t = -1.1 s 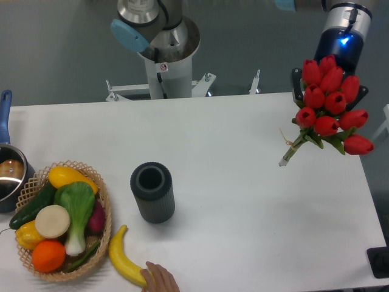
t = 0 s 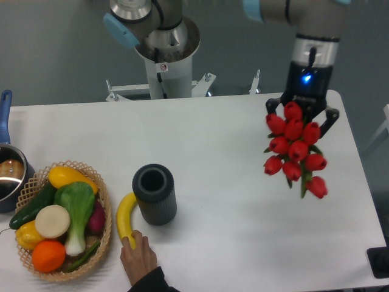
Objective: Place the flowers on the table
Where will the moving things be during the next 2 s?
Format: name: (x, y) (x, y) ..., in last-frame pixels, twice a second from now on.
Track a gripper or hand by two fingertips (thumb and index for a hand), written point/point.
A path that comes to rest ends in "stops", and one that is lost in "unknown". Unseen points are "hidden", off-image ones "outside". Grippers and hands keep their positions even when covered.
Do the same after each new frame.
red tulip bouquet: (295, 148) (263, 182) (267, 198) (272, 210) (274, 218)
dark gray ribbed vase: (155, 195) (165, 208) (166, 211) stops
yellow banana: (126, 227) (129, 235) (127, 242) stops
human hand: (125, 238)/(136, 232) (125, 246)/(137, 240) (126, 256)/(136, 248) (125, 277)/(134, 271) outside
gripper: (304, 152)/(285, 148) (275, 177)/(260, 172) (278, 189)/(264, 184) (285, 205)/(271, 199) (301, 208)/(269, 196)

